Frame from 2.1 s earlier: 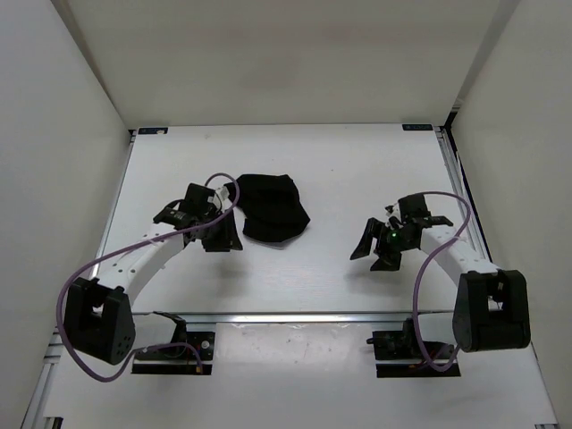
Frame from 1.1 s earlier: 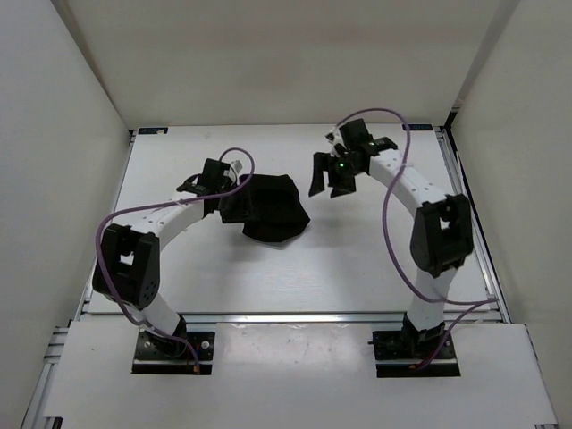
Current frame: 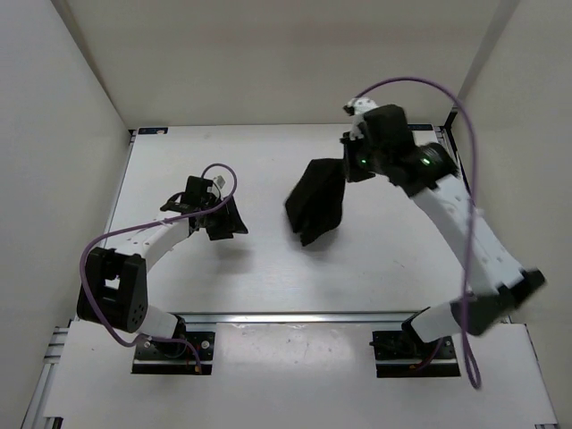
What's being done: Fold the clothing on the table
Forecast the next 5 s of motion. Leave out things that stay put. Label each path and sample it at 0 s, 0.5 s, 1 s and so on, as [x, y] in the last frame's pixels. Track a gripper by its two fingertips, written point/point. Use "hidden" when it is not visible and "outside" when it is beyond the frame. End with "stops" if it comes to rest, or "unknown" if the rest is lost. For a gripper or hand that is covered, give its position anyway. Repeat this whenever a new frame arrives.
black cloth: [317, 199] [344, 212] [301, 227] [311, 221] [344, 209] [347, 208] [347, 208] [347, 208] [346, 208] stops
robot's left gripper: [234, 235]/[247, 231] [239, 236]/[251, 232] [234, 235]/[247, 231] [234, 239]/[247, 235] [228, 240]/[241, 235] [283, 224]/[293, 223] [286, 236]/[294, 237] [256, 236]/[265, 235] [251, 236]/[260, 234] [249, 236]/[257, 234] [247, 234]/[255, 233]
robot's right gripper: [340, 170]/[340, 170] [338, 151]/[338, 151] [295, 181]/[295, 181] [329, 118]/[329, 118] [358, 176]/[372, 175] [339, 193]/[350, 192] [338, 210]/[349, 213] [308, 214]/[318, 218] [305, 226]/[312, 231] [306, 233]/[311, 237] [301, 220]/[307, 224]

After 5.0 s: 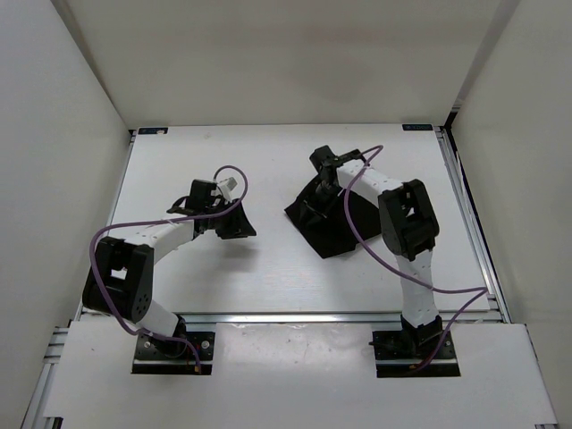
black cloth: [342, 206] [342, 206] [342, 206] [342, 204] [347, 205] [340, 203] [305, 184] [290, 183] [328, 235] stops
robot's left gripper: [247, 234]/[255, 233] [245, 233]/[252, 231] [244, 233]/[250, 230] [243, 233]/[249, 231] [242, 233]/[249, 230] [242, 237]/[249, 234] [242, 239]/[249, 236] [242, 245]/[249, 242] [262, 251]/[272, 245] [276, 242]/[285, 237] [292, 255]/[292, 255]
robot's right gripper: [301, 220]/[307, 224] [303, 224]/[308, 228] [302, 225]/[307, 229] [304, 228]/[304, 228] [324, 190]/[324, 190] [355, 192]/[355, 192] [295, 132]/[295, 132] [355, 253]/[355, 253] [361, 284]/[361, 284] stops

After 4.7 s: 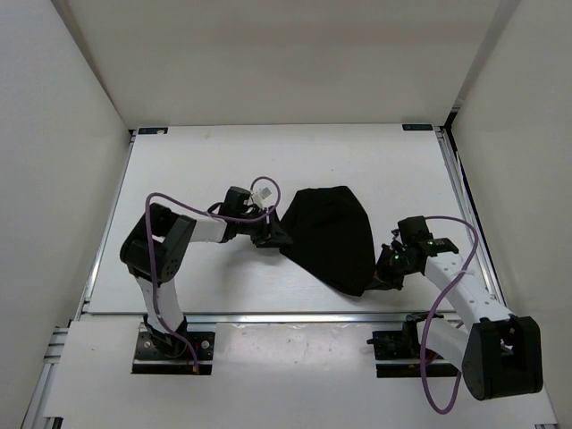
black cloth: [329, 237] [321, 238] [313, 240] [307, 239] [304, 235] [302, 230] [300, 230] stops
robot's left gripper: [283, 246]/[292, 242] [284, 246]/[284, 246] [272, 233]/[272, 233] [270, 243]/[270, 243] [283, 132]/[283, 132] [254, 256]/[254, 256] [246, 267]/[246, 267] [251, 226]/[251, 226] [254, 221]/[255, 220] [253, 181]/[254, 178] [271, 237]/[271, 237]
robot's right gripper: [364, 286]/[364, 286] [371, 281]/[371, 281] [393, 251]/[393, 251] [374, 247]/[374, 247] [384, 137]/[384, 137] [364, 246]/[364, 246] [359, 271]/[359, 271] [351, 227]/[351, 227] [347, 214]/[348, 214] [345, 186]/[346, 186] [310, 234]/[310, 234]

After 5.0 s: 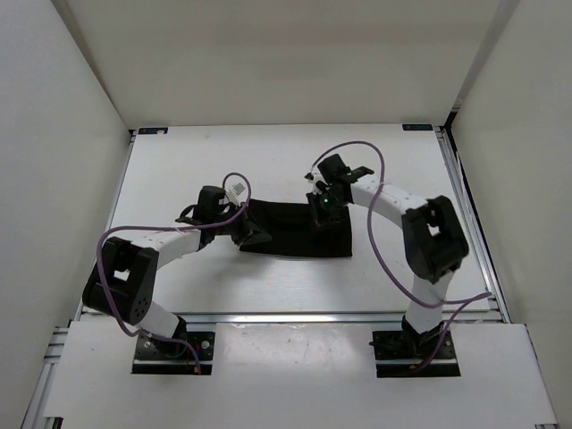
black cloth: [297, 230] [297, 230] [297, 230] [298, 230] [300, 231] [300, 231] [301, 232] [304, 234] [306, 235] [297, 237] [287, 238]
robot's left gripper: [271, 237]/[271, 237] [265, 237]/[265, 237] [259, 225]/[259, 225] [250, 236]/[250, 236] [254, 240]/[254, 240] [252, 241]/[252, 241] [250, 243]/[250, 243] [253, 246]/[253, 246] [273, 252]/[273, 252] [272, 251]/[272, 251] [266, 247]/[266, 247]
robot's right gripper: [310, 234]/[310, 234] [305, 196]/[305, 196] [334, 212]/[352, 213] [343, 240]/[358, 242] [337, 235]/[344, 236] [353, 231]/[364, 233] [342, 232]/[349, 235] [349, 237]/[349, 237] [354, 223]/[354, 223] [298, 224]/[298, 224] [268, 231]/[268, 231]

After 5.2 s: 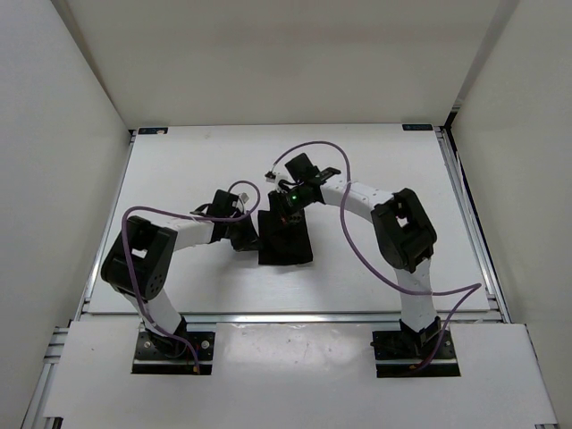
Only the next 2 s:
robot's left gripper: [264, 248]/[264, 248] [235, 230]/[235, 230] [279, 218]/[279, 218] [264, 266]/[264, 266] [258, 254]/[258, 254]
robot's right gripper: [266, 235]/[267, 235] [273, 213]/[276, 215] [291, 223]/[291, 223] [287, 234]/[287, 234] [291, 236]/[291, 236]

